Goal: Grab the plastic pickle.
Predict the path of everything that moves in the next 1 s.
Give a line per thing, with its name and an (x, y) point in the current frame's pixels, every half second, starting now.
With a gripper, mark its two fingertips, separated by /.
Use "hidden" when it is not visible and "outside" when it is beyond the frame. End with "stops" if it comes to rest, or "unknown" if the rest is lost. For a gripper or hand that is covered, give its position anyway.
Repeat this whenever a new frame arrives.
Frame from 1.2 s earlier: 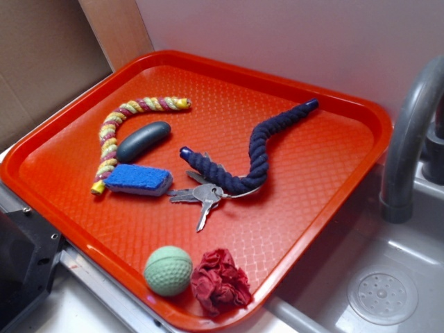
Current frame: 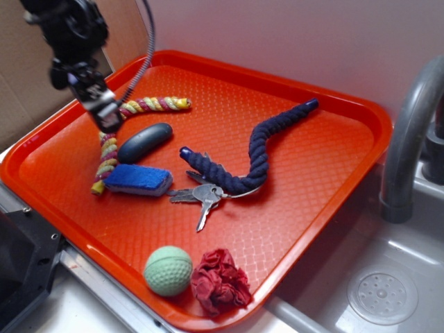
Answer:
robot's right gripper: (95, 96)/(115, 115) (125, 129)/(152, 146) (143, 139)/(167, 155)

